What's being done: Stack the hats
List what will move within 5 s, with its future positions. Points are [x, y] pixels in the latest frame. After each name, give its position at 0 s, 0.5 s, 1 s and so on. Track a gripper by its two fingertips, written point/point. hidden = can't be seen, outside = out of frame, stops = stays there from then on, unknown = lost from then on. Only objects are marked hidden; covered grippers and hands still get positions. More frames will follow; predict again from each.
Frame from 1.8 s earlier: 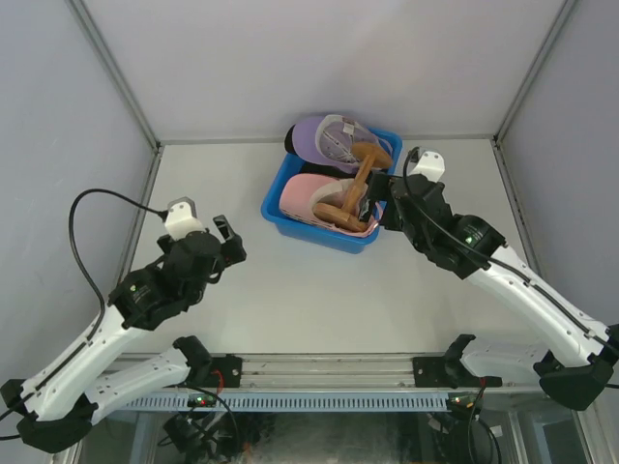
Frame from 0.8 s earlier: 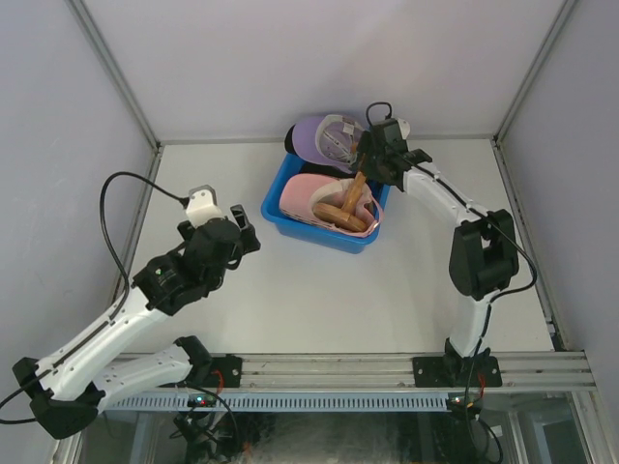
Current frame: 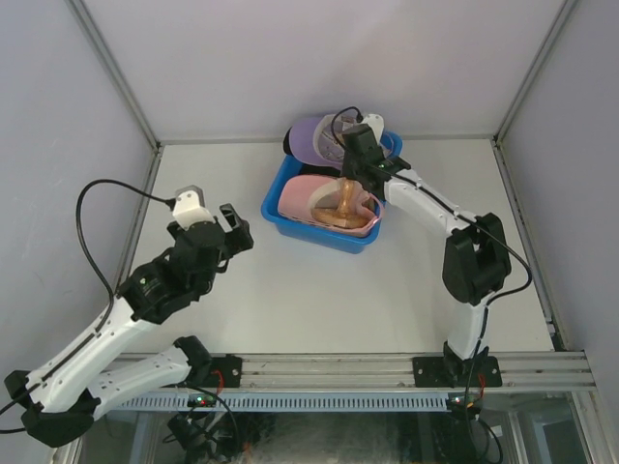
wooden hat stand: [347, 184] [330, 177] [284, 195] [258, 228] [247, 248] [246, 261] [259, 270] [263, 271] stops
robot's left gripper: [212, 233]/[245, 222] [198, 232]/[230, 220] [167, 237]/[197, 217] [154, 258]/[181, 232] [147, 269]/[166, 239] [147, 272]/[166, 243] [155, 269]/[172, 241] [163, 265]/[181, 237] [168, 258]/[188, 233] [183, 255]/[207, 232] [198, 234]/[223, 210]
robot's right gripper: [347, 167]/[354, 168] [328, 153]/[337, 152] [277, 172]/[286, 168] [250, 216]/[258, 211] [237, 243]/[244, 237] [236, 250]/[243, 245] [247, 272]/[266, 258] [262, 288]/[285, 274] [289, 295]/[315, 281] [299, 150]/[326, 145] [296, 158]/[317, 149]

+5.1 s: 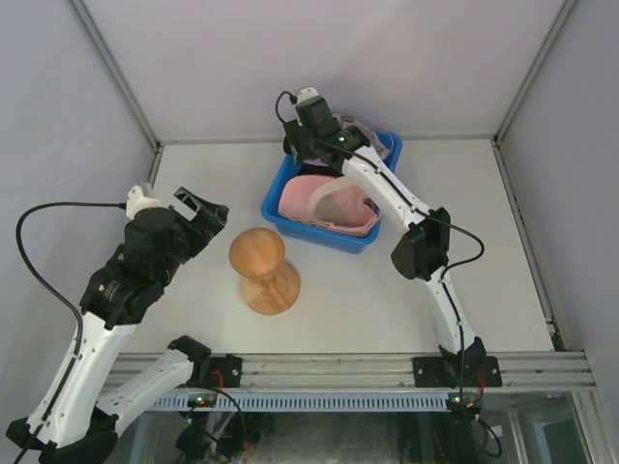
purple cap: [339, 143] [339, 143] [339, 143] [344, 136] [324, 111] [275, 169] [234, 190] [250, 234] [280, 257] [288, 267] [285, 268]
robot's left gripper: [200, 232]/[225, 208] [202, 230]/[225, 205] [205, 232]/[228, 208] [204, 231]/[226, 207] [195, 237]/[215, 213] [177, 252]/[195, 227] [171, 256]/[188, 230] [157, 262]/[173, 234] [172, 262]/[190, 236] [193, 260]/[214, 237] [201, 258]/[223, 238]
robot's right gripper: [298, 153]/[319, 145] [288, 166]/[308, 155] [303, 162]/[318, 153] [316, 149]/[317, 148] [301, 119]/[301, 119] [271, 178]/[272, 178] [253, 193]/[254, 192] [271, 234]/[272, 234] [322, 258]/[323, 258] [335, 275]/[335, 275] [334, 278]/[338, 282]

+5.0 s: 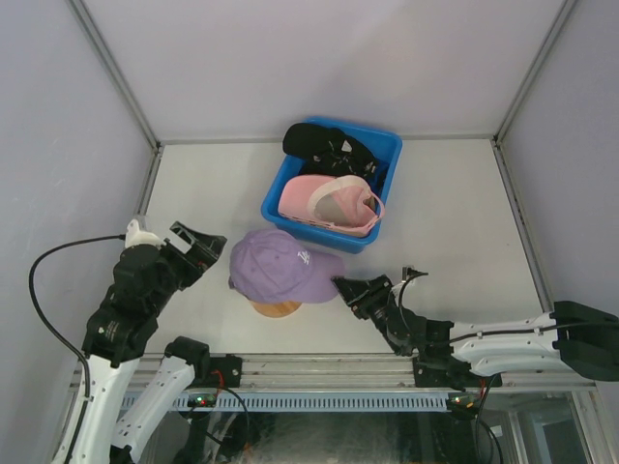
purple cap: [284, 268] [277, 270] [274, 271] stops
pink cap: [329, 204] [329, 204] [329, 204] [329, 204] [329, 204] [329, 201] [331, 195] [334, 185] stops
blue plastic bin: [332, 186] [332, 186] [332, 186] [332, 186] [332, 186] [332, 183] [333, 177] [334, 169] stops
black cap: [332, 153] [332, 153] [332, 153] [332, 153] [332, 153] [332, 151] [333, 147] [335, 139] stops
robot's left gripper: [201, 259]/[223, 238] [206, 260]/[228, 240] [215, 261]/[237, 242] [214, 266]/[237, 247] [214, 267]/[233, 250] [219, 265]/[226, 260] [217, 266]/[221, 263] [212, 259]/[216, 256] [221, 249]/[227, 246] [217, 255]/[232, 248] [207, 261]/[230, 250]
robot's right gripper: [334, 278]/[338, 282] [342, 280]/[348, 286] [339, 268]/[350, 273] [286, 235]/[303, 234] [310, 247]/[317, 247] [319, 247]/[321, 247] [316, 238]/[318, 238] [317, 215]/[321, 216] [322, 225]/[332, 227] [301, 233]/[314, 233] [287, 244]/[302, 241]

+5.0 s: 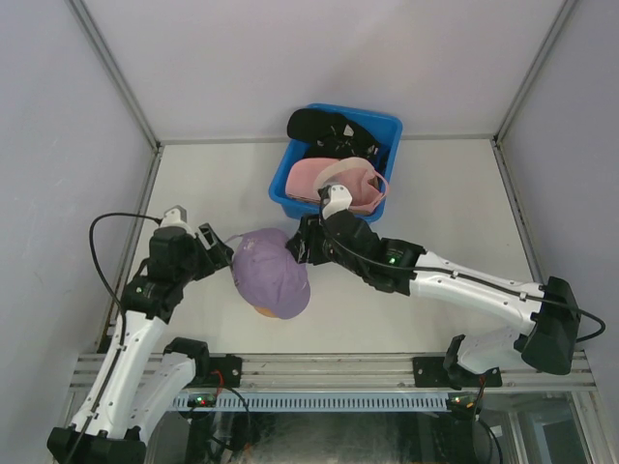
pink cap: [336, 184] [336, 184] [336, 184] [336, 184] [336, 184] [336, 184] [337, 183] [338, 183] [339, 182] [343, 178] [344, 170]
robot's left gripper: [207, 261]/[230, 250] [201, 265]/[227, 251] [192, 271]/[216, 250] [183, 264]/[206, 242] [180, 263]/[203, 240] [179, 263]/[203, 240] [179, 263]/[203, 239] [180, 260]/[203, 236] [180, 259]/[203, 236] [180, 257]/[203, 233] [185, 249]/[208, 227]
robot's right gripper: [287, 245]/[302, 242] [288, 250]/[303, 246] [292, 239]/[308, 235] [305, 184]/[321, 180] [294, 197]/[308, 190] [294, 201]/[307, 192] [297, 197]/[308, 189] [301, 188]/[302, 187] [302, 185]/[303, 185] [308, 168]/[309, 168] [323, 159]/[324, 159]

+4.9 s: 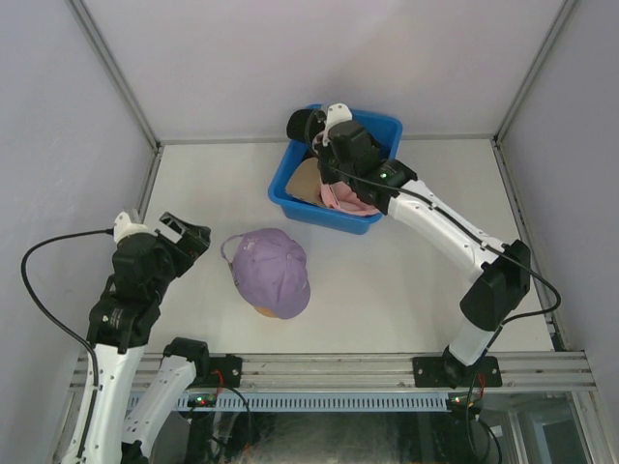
pink cap: [346, 174] [327, 139] [316, 164] [330, 175] [337, 180] [339, 183] [339, 183] [339, 182] [337, 179] [305, 176] [261, 186]
robot's left gripper: [183, 251]/[206, 228] [194, 237]/[216, 215] [196, 229]/[218, 207] [198, 225]/[219, 204] [199, 226]/[220, 205] [199, 226]/[220, 205] [200, 226]/[221, 205] [202, 226]/[222, 205] [201, 226]/[222, 205] [199, 227]/[219, 205] [171, 232]/[186, 204]
robot's right gripper: [322, 164]/[322, 164] [325, 108]/[326, 108] [334, 152]/[335, 152] [361, 176]/[362, 176] [369, 209]/[373, 212] [379, 202]/[389, 210] [384, 194]/[393, 203] [374, 178]/[381, 187] [372, 173]/[372, 174] [355, 136]/[355, 137] [310, 172]/[310, 172]

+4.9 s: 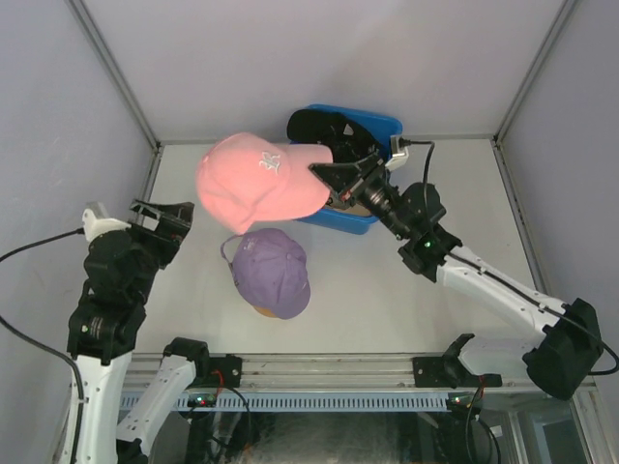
pink cap: [261, 181] [260, 229] [267, 251] [274, 256] [278, 261] [281, 265] [284, 274] [281, 275] [279, 276] [277, 273] [277, 270]
robot's left gripper: [174, 231]/[190, 203] [156, 245]/[165, 213] [163, 243]/[176, 212] [178, 244]/[195, 216] [189, 245]/[209, 220] [201, 243]/[222, 221] [214, 240]/[236, 219] [217, 240]/[239, 220] [208, 241]/[229, 219] [199, 252]/[222, 227] [199, 271]/[218, 244]
robot's right gripper: [312, 166]/[312, 166] [303, 226]/[303, 227] [314, 249]/[314, 249] [320, 254]/[320, 254] [325, 261]/[325, 261] [325, 270]/[325, 270] [326, 284]/[326, 284] [321, 302]/[326, 305] [323, 309]/[329, 311] [316, 310]/[323, 313] [317, 298]/[324, 301]

